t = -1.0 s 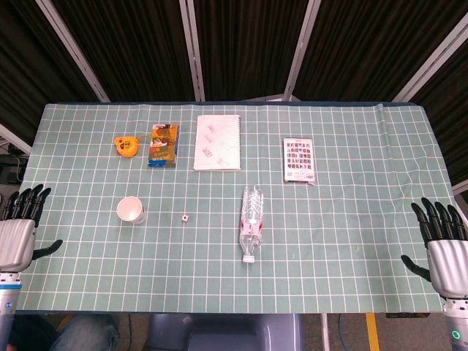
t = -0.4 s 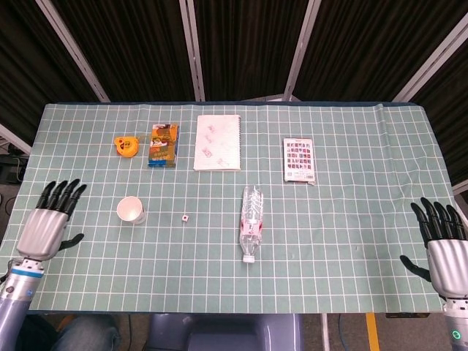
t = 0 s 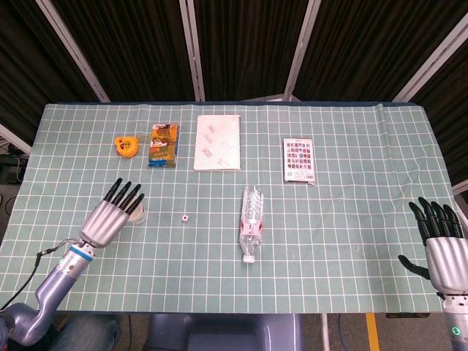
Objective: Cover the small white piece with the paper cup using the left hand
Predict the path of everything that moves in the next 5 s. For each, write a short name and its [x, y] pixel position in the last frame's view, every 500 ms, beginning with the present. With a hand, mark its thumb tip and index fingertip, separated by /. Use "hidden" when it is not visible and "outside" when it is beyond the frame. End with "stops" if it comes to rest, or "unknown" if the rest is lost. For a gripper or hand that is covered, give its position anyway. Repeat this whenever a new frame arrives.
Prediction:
white paper cup: [132, 211] [132, 211] [125, 210] [135, 215] [139, 210] [142, 197] [141, 195] [141, 195] [139, 197] [146, 202] [172, 208]
left hand: [132, 222]/[143, 195] [139, 220]/[155, 212] [129, 222]/[142, 207] [137, 223]/[133, 205] [136, 224]/[136, 184] [132, 224]/[144, 179] [146, 213]/[159, 180] [152, 207]/[165, 185] [149, 207]/[162, 191] [154, 210]/[163, 192] [175, 213]/[174, 193]

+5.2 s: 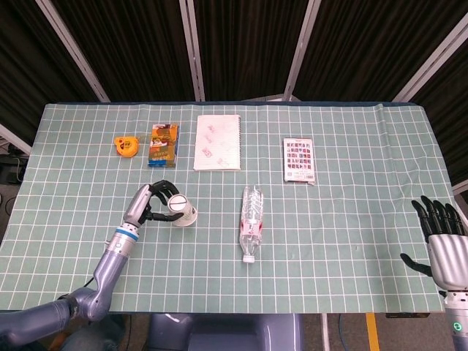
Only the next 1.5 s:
left hand: [183, 214]/[178, 194] [184, 219]/[179, 189] [169, 215]/[161, 167] [148, 206]/[135, 154]

